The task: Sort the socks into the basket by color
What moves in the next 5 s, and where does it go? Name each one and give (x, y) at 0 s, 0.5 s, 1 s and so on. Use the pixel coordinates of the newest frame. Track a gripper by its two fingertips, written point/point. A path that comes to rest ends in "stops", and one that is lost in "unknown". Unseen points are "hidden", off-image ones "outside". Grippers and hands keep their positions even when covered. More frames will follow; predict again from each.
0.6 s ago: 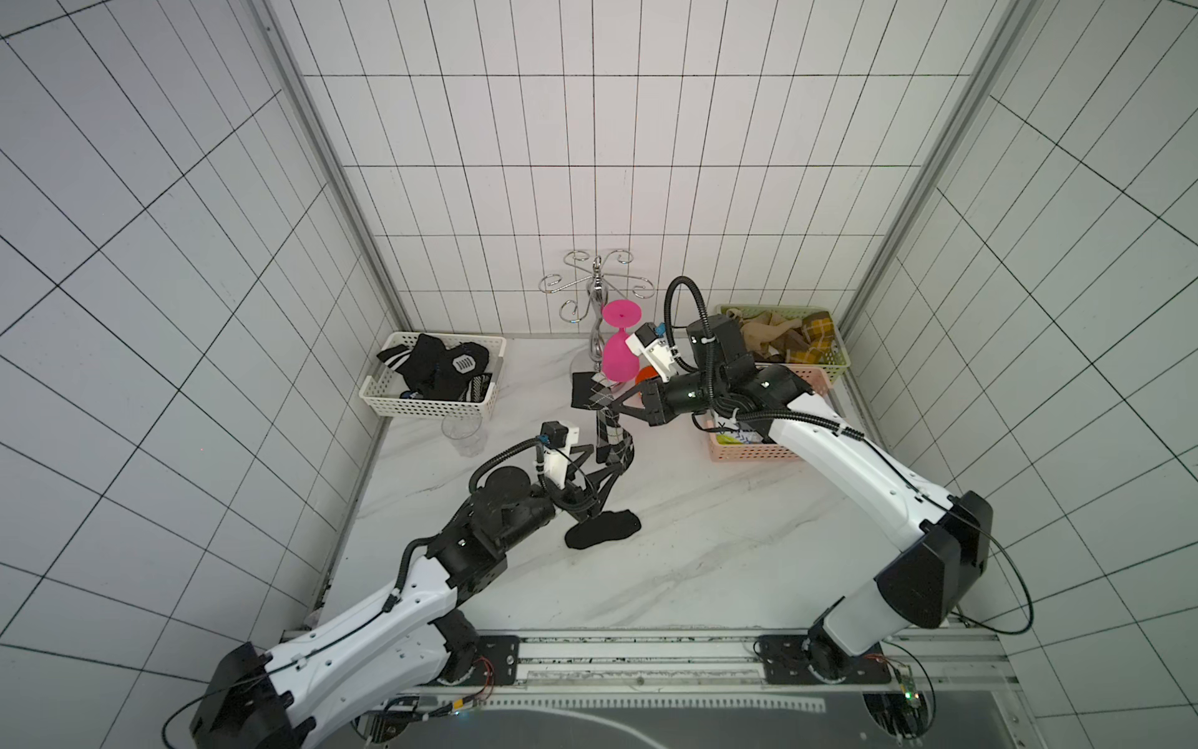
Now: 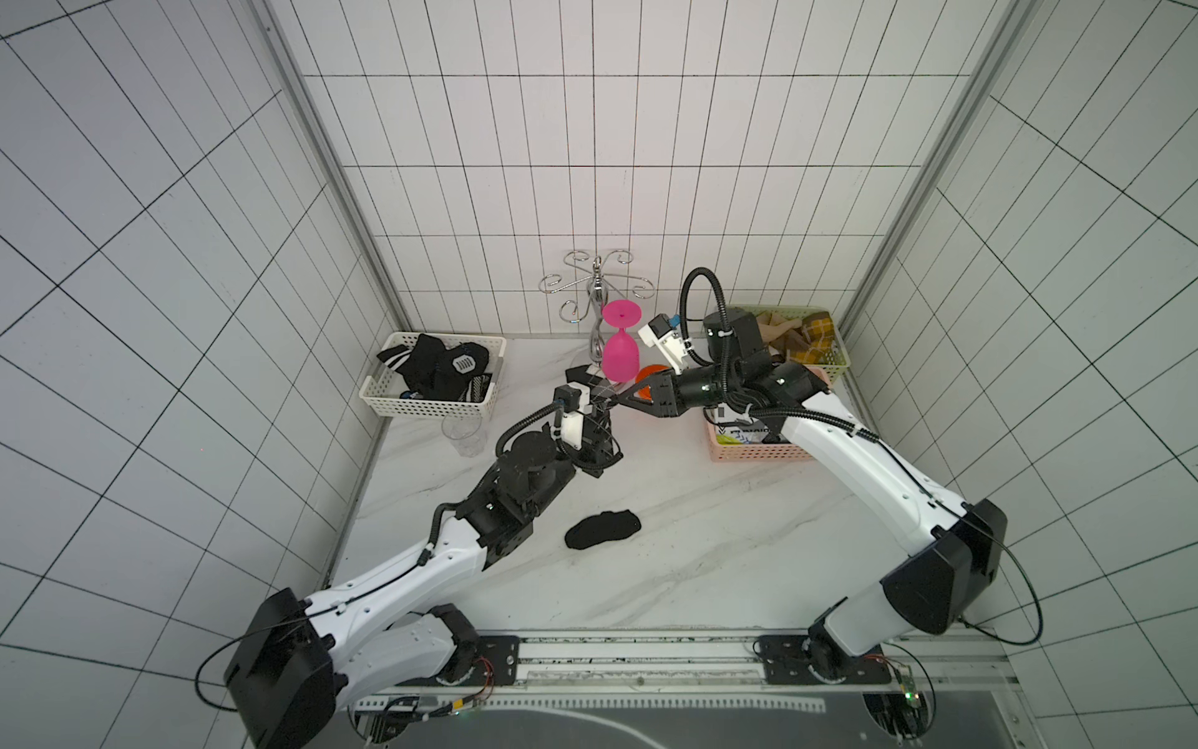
black and grey patterned sock: (593, 403) (528, 385) (463, 368) (454, 367) (455, 370) hidden hidden (451, 367) stops
plain black sock: (603, 528) (603, 528) (603, 528) (603, 528) (603, 528) (607, 507) (612, 479) (605, 439) (612, 419) (588, 404) (505, 381)
left gripper: (597, 419)/(610, 427) (527, 388)/(539, 395) (457, 357)/(468, 362) (444, 359)/(460, 362) (446, 348)/(464, 351) (473, 341)/(495, 346) (511, 339)/(537, 346) (588, 395)/(593, 411) (610, 416)/(608, 428) (581, 405)/(583, 412) (501, 372)/(508, 379)
right gripper: (612, 395)/(616, 401) (605, 428)/(620, 435) (599, 461)/(624, 470) (596, 480)/(623, 488) (593, 508)/(616, 518) (602, 500)/(619, 510) (616, 477)/(625, 485) (611, 439)/(618, 445) (616, 419)/(623, 429) (630, 402)/(643, 418) (650, 383)/(674, 403)

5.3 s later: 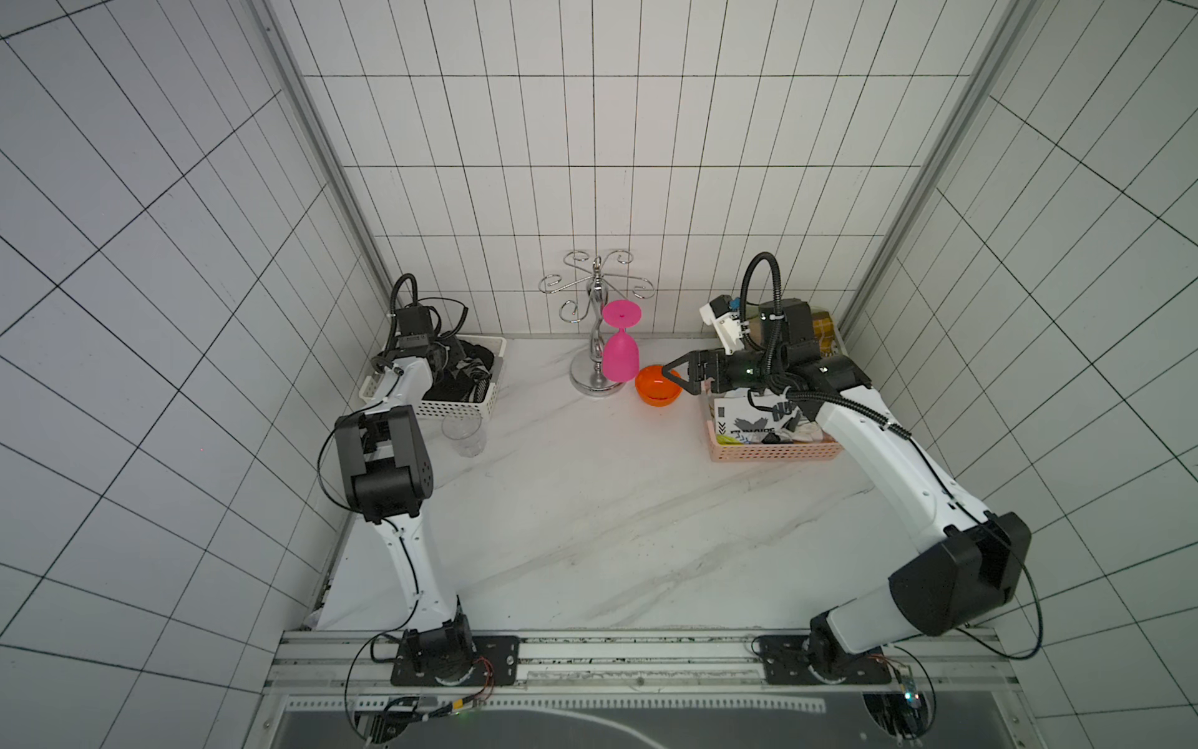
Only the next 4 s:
left gripper: (447, 350)/(459, 358) (447, 347)/(461, 358) (446, 344)/(463, 358) (461, 364)/(481, 379) (488, 400)/(509, 413) (504, 421)/(527, 434) stops
right gripper: (663, 371)/(694, 393) (664, 368)/(695, 392) (666, 366)/(696, 390) (696, 383)/(723, 398) (745, 413)/(767, 411) (774, 437)/(790, 422) (773, 451)/(782, 430) stops

